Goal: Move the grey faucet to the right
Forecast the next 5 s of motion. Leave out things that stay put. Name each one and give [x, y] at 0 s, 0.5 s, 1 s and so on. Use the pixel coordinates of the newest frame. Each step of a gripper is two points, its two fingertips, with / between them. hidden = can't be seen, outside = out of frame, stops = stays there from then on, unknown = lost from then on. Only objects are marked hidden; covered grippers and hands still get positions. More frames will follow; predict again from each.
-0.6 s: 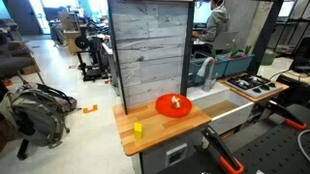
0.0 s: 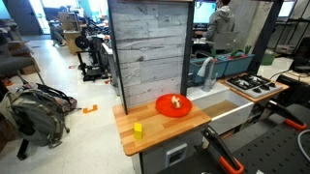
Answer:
grey faucet: [207, 73] [207, 73] [207, 73] [207, 73] [207, 73] [207, 73] [208, 73] [209, 73] [212, 73] [215, 73] [215, 73]
gripper: outside [260, 1]/outside [247, 36]/[224, 30] [234, 52]/[215, 46] [224, 60]/[208, 54] [213, 66]/[199, 61] [207, 71]/[203, 69] [210, 71]/[205, 70] [220, 71]/[216, 71] [229, 71]/[225, 71] [237, 69]/[230, 71]

